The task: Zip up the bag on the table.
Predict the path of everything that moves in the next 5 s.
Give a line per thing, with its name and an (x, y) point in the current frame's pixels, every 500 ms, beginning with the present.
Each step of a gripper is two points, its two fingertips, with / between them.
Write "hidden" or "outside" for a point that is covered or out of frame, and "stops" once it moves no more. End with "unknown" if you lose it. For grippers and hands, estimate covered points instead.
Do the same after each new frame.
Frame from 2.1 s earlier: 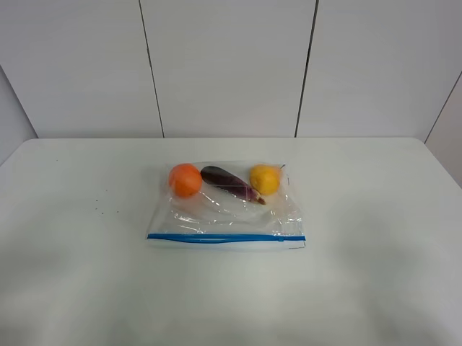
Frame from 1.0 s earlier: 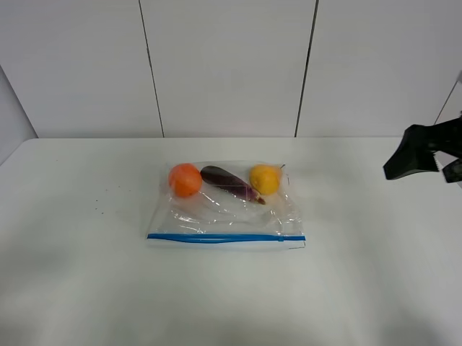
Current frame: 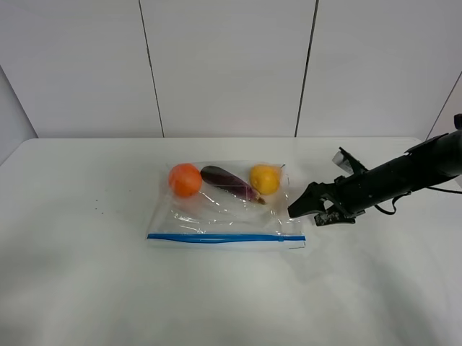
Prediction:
clear zip bag of produce with blue zipper: (226, 205) (226, 205) (226, 205) (224, 201) (221, 194) (220, 187) (219, 181) (218, 174) stops
right gripper: (289, 216)/(316, 223) (283, 217)/(304, 227) (276, 219)/(292, 230) (281, 227)/(284, 231) (277, 217)/(279, 222) (276, 205)/(277, 210) (277, 192)/(278, 198) (277, 179)/(278, 186) stops

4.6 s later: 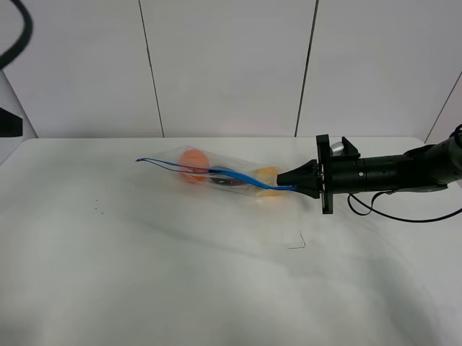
left gripper: outside outside (64, 4)/(86, 66) (203, 55)/(214, 116) (263, 127)/(261, 177) (283, 169)/(276, 213) (279, 176)/(274, 213) (280, 173)/(277, 202) (282, 175)/(281, 196) (280, 184)/(280, 194) (277, 187)/(277, 200)

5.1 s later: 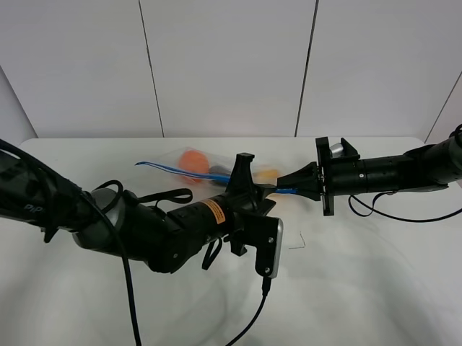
left gripper: (276, 187)/(276, 202) (276, 186)/(275, 201) (276, 187)/(275, 198) (275, 188)/(275, 195) (264, 180)/(264, 187) (240, 167)/(240, 174) (205, 181)/(205, 187) (170, 170)/(171, 175) (150, 165)/(152, 171) (144, 160)/(147, 177) (109, 151)/(127, 180)

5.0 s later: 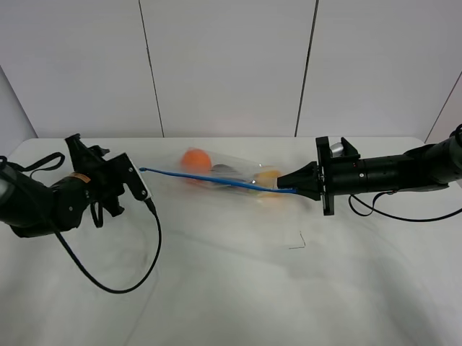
left gripper: (110, 151)/(128, 180) (98, 150)/(119, 173) (95, 154)/(118, 173) (104, 162)/(122, 177) (95, 168)/(115, 175) (56, 188)/(98, 185) (27, 206)/(74, 205) outside outside outside outside

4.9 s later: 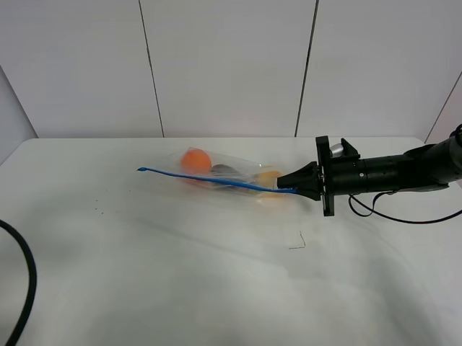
clear zip bag of produce with blue zipper: (220, 174) (220, 174) (220, 174) (220, 175) (220, 181) (222, 195) (224, 210) stops
right gripper: (277, 182)/(278, 187) (277, 182)/(278, 187) (277, 182)/(278, 187) (277, 180)/(279, 189) (274, 170)/(282, 199) (303, 178)/(327, 195) (337, 184)/(380, 181) (360, 199)/(409, 193) (391, 232)/(451, 225) outside outside

